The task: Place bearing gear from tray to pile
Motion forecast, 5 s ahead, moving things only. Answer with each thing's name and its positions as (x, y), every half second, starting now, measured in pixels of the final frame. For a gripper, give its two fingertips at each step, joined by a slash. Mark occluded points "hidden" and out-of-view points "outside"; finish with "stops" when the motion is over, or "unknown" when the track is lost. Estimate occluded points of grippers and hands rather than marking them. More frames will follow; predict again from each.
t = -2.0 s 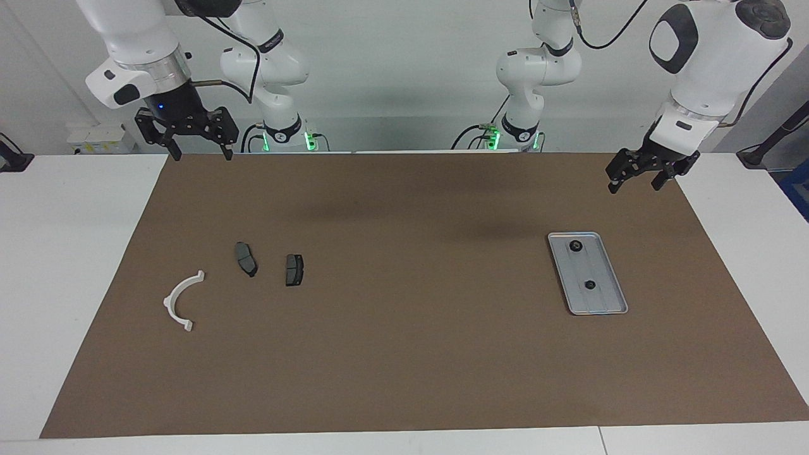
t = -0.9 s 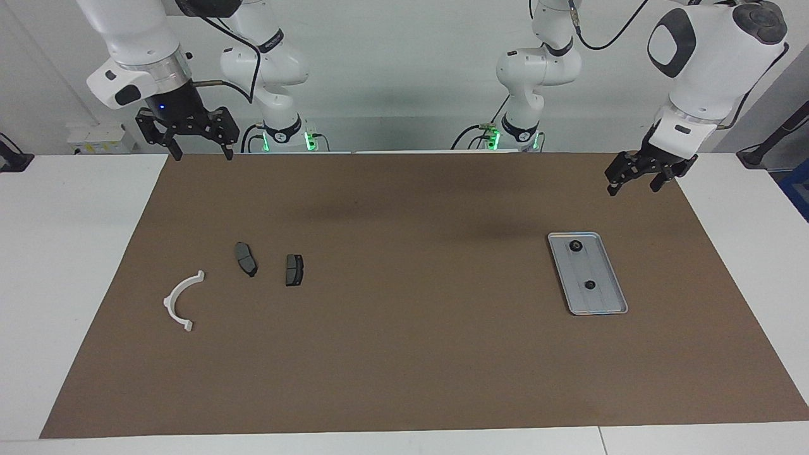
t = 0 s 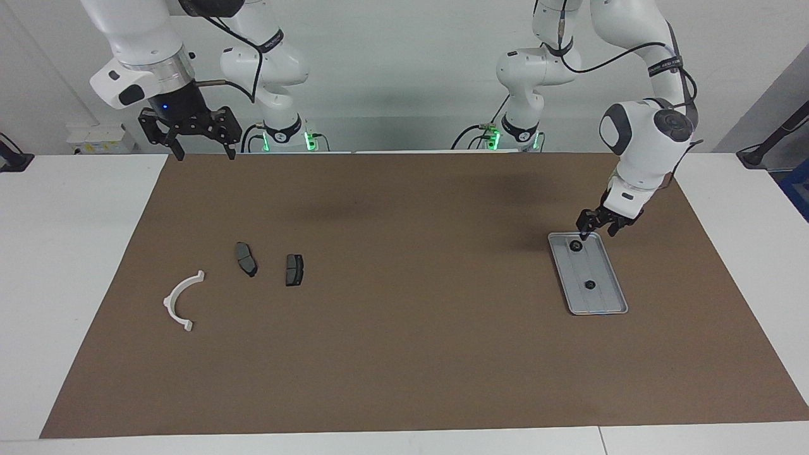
larger black bearing gear: (575, 245) (575, 245) (575, 245) (575, 245) (575, 245) (575, 248) (535, 250) (462, 254) (444, 268) stops
robot's left gripper: (584, 238)/(611, 234) (574, 248)/(596, 244) (572, 250)/(591, 247) (569, 248)/(587, 245) (567, 247)/(583, 244) (573, 249)/(584, 247) (527, 255)/(538, 252) (443, 259)/(454, 255) (439, 274)/(449, 269) (439, 273)/(450, 268) (447, 280)/(475, 265)
robot's right gripper: (183, 157)/(230, 156) (184, 157)/(231, 156) (184, 157)/(232, 156) (186, 157)/(233, 156) (199, 157)/(246, 155) (219, 156)/(263, 158) (260, 175)/(300, 181) (264, 182)/(302, 188) (263, 182)/(302, 189) (263, 182)/(302, 189) (283, 179)/(320, 188)

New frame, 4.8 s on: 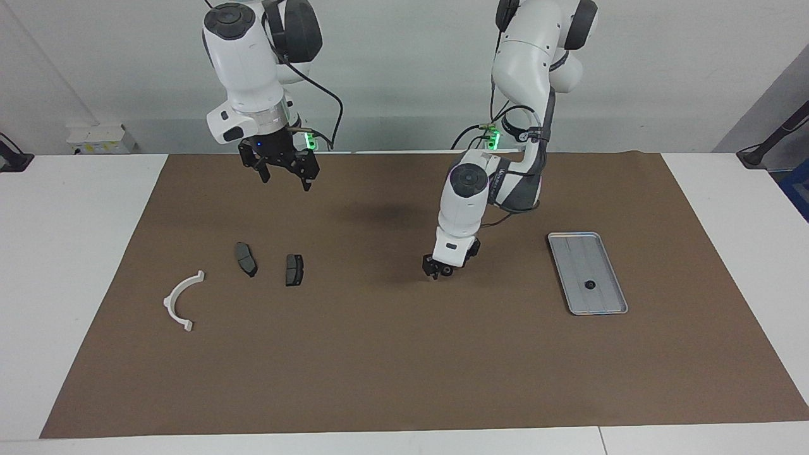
smaller black bearing gear: (589, 284) (589, 284) (589, 284) (589, 284) (589, 284) (589, 284) (589, 284) (589, 284) (589, 284) (595, 274) (600, 265)
robot's left gripper: (436, 278)/(460, 267) (500, 275)/(530, 260) (566, 265)/(597, 258) (578, 275)/(602, 271) (585, 285)/(605, 281) (583, 287)/(602, 284) (583, 287)/(599, 284) (583, 287)/(598, 284) (587, 287)/(595, 285) (598, 272)/(607, 271) (604, 259)/(613, 257)
robot's right gripper: (269, 180)/(307, 188) (325, 187)/(358, 198) (393, 215)/(424, 231) (421, 253)/(450, 270) (431, 254)/(460, 270) (431, 255)/(460, 271) (433, 257)/(462, 272) (433, 261)/(460, 275) (436, 265)/(459, 277) (439, 271)/(458, 280) (445, 274)/(457, 280)

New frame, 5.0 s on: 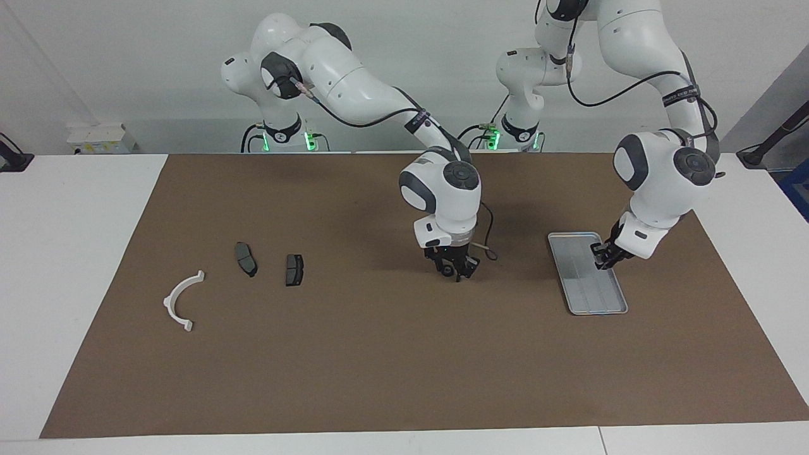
larger black bearing gear: (446, 269) (442, 272) (372, 245) (293, 231) (249, 260) (249, 301) (250, 315) (249, 322) stops
smaller black bearing gear: (600, 265) (597, 258) (513, 264) (446, 276) (440, 281) stops
robot's left gripper: (604, 259)/(613, 257) (601, 259)/(609, 257) (536, 258)/(544, 256) (442, 279)/(450, 276) (437, 284)/(445, 281) (436, 285)/(444, 282) (435, 287)/(445, 283) (438, 293)/(467, 279) (522, 260)/(551, 241) (601, 188)/(634, 174) (617, 178)/(652, 168)
robot's right gripper: (445, 274)/(457, 280) (433, 274)/(444, 280) (397, 241)/(410, 246) (284, 230)/(300, 232) (232, 269)/(248, 268) (247, 306)/(262, 305) (240, 325)/(254, 324) (240, 326)/(257, 325) (249, 283)/(288, 285) (334, 231)/(371, 243) (390, 231)/(424, 246)

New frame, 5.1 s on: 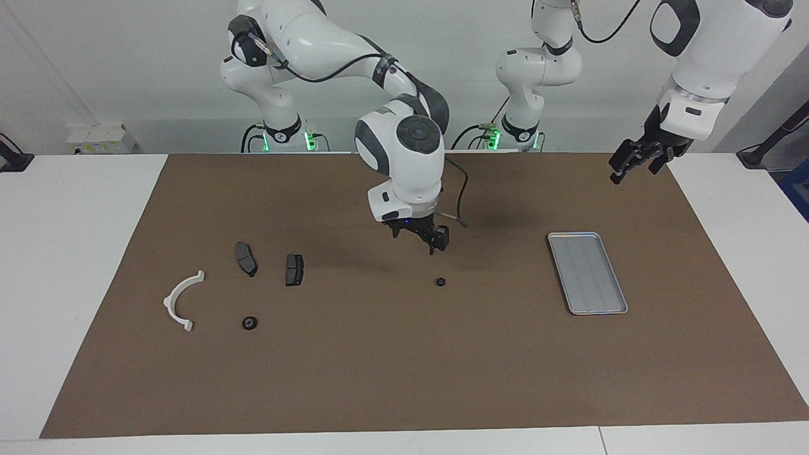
smaller black bearing gear: (440, 282) (440, 282) (440, 282) (440, 282) (440, 282) (440, 282) (431, 281) (377, 269) (263, 291) (226, 321) (224, 337)
robot's right gripper: (400, 238)/(433, 254) (418, 261)/(450, 276) (423, 266)/(454, 281) (422, 271)/(451, 286) (430, 277)/(449, 287) (437, 282)/(447, 287) (435, 282)/(443, 286) (368, 265)/(378, 268) (257, 292)/(269, 292) (221, 323)/(232, 321) (217, 339)/(227, 337)

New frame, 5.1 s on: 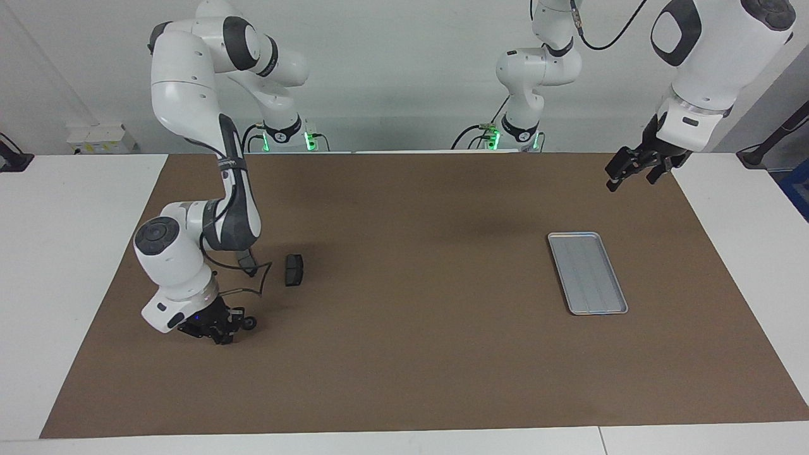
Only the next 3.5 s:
robot's right gripper: (219, 341)/(229, 340) (217, 344)/(230, 342) (197, 330)/(238, 323) (174, 269)/(221, 264) (172, 212)/(222, 207) (168, 175)/(218, 171) (172, 166)/(221, 162) (178, 158)/(225, 153)

